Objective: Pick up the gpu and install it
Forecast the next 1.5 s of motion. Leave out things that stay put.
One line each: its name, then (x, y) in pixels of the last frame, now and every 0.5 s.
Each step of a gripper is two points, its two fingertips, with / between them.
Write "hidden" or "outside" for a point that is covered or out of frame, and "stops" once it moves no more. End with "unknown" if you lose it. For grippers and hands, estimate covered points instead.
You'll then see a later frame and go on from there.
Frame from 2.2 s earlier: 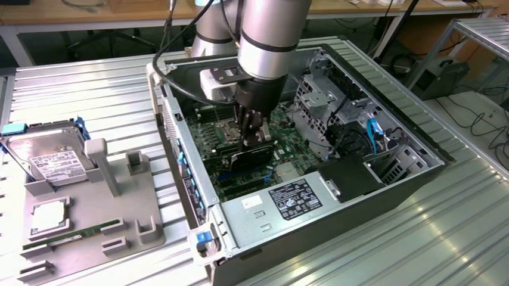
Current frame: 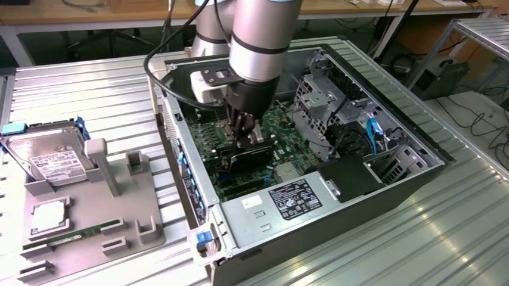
gripper: (239, 150)/(239, 150) (250, 146)/(250, 146) (255, 142)/(255, 142) (256, 141)/(256, 141)

